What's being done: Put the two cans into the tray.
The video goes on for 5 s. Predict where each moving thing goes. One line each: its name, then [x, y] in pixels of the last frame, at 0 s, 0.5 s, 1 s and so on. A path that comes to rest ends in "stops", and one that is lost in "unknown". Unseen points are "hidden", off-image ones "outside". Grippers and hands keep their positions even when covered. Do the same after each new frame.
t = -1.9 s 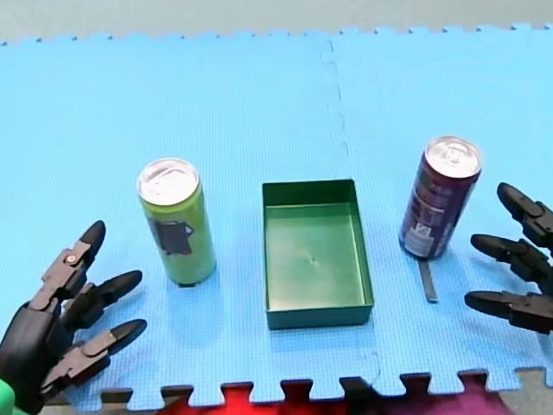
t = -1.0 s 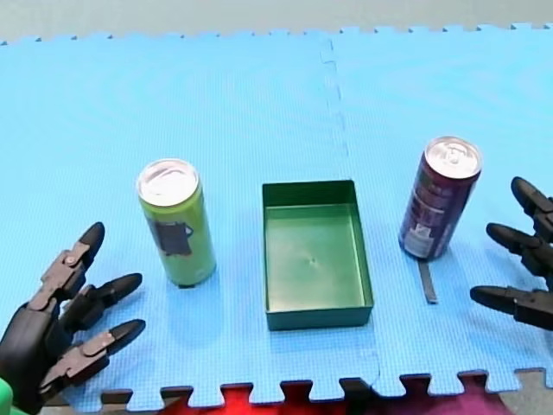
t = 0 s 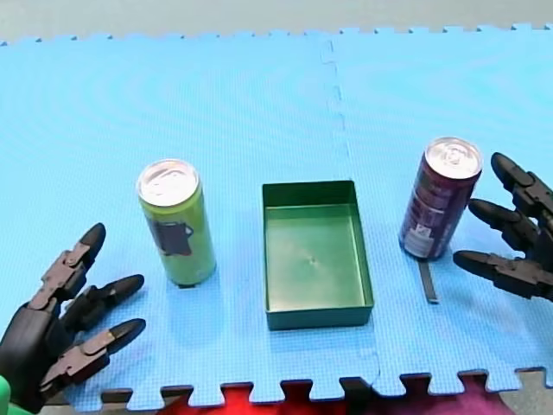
robot's right hand: [466, 229] [457, 229] [455, 223] [451, 219] [446, 214] [443, 212] [438, 229] [438, 235] [438, 233] [429, 221] [427, 222]

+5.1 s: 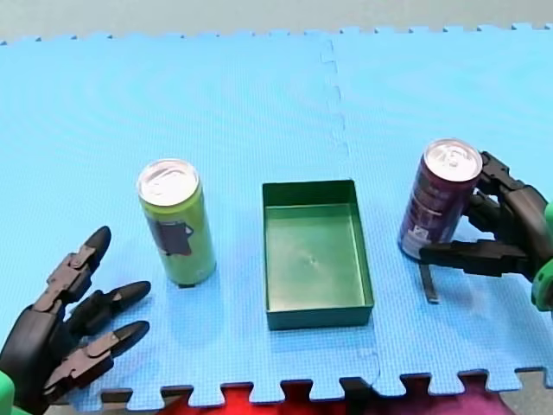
purple can: [437, 201] [437, 201] [437, 200] [436, 199] [434, 199] [433, 199] [436, 194] [444, 191] [441, 176] [431, 140] [433, 127]
robot's left hand: [139, 299] [140, 299] [141, 301] [142, 303] [142, 306] [142, 307] [141, 307] [139, 306] [140, 306] [146, 309] [152, 311]
robot's right hand: [427, 222] [423, 220] [417, 221] [415, 220] [409, 216] [406, 214] [404, 203] [411, 197] [410, 193] [397, 150] [394, 135]

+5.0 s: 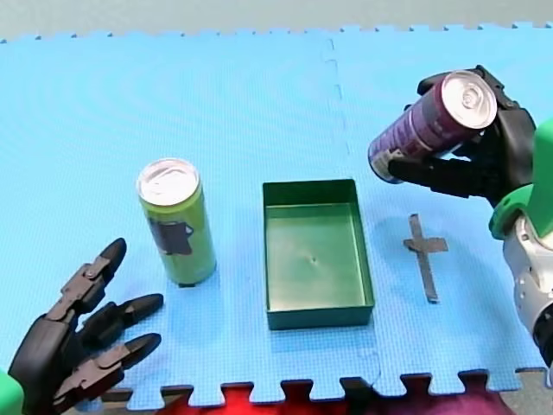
purple can: [433, 126] [416, 112] [378, 127] [350, 138] [341, 136] [348, 133] [366, 134] [371, 136] [347, 143] [335, 122] [334, 137]
robot's left hand: [152, 311] [153, 309] [154, 307] [154, 307] [153, 307] [155, 308] [157, 310] [157, 310] [161, 309] [165, 309] [170, 311]
robot's right hand: [394, 135] [375, 123] [340, 139] [317, 156] [309, 154] [318, 151] [333, 156] [347, 158] [321, 168] [308, 145] [308, 162]

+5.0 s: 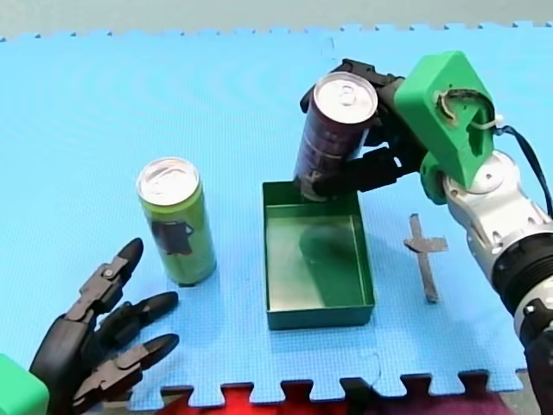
purple can: [334, 136] [336, 156] [338, 162] [339, 175] [339, 184] [335, 190] [332, 193] [330, 193] [332, 195] [335, 193] [336, 192]
robot's left hand: [170, 311] [171, 314] [171, 316] [170, 319] [170, 320] [170, 322] [170, 324] [170, 328] [170, 331] stops
robot's right hand: [308, 160] [311, 179] [314, 186] [316, 199] [316, 205] [312, 211] [309, 213] [306, 214] [309, 214] [313, 212] [314, 212]

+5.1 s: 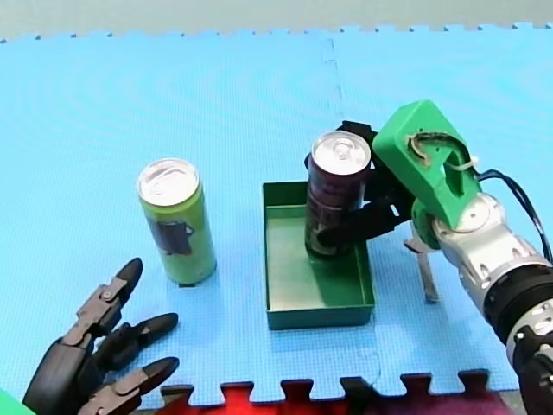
purple can: [336, 192] [337, 197] [336, 198] [335, 198] [334, 197] [331, 194] [326, 194] [325, 197] [325, 200] [329, 199] [333, 198]
robot's left hand: [170, 335] [170, 336] [169, 335] [168, 331] [167, 333] [168, 332] [166, 332] [165, 331] [162, 331] [157, 330] [156, 329]
robot's right hand: [314, 212] [314, 217] [314, 218] [313, 218] [313, 218] [314, 212] [315, 214] [318, 216] [327, 216] [334, 215] [340, 212]

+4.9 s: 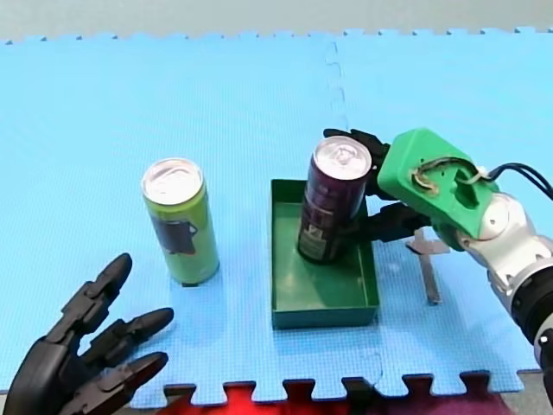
purple can: [333, 198] [334, 196] [328, 195] [318, 195] stops
robot's left hand: [156, 330] [156, 328] [157, 325] [161, 325] [161, 327] [159, 328] [158, 330] [147, 326] [140, 326] [126, 319] [111, 281]
robot's right hand: [339, 213] [340, 210] [336, 205] [320, 186] [315, 185] [324, 190] [350, 192] [377, 187] [402, 197] [421, 195] [411, 214]

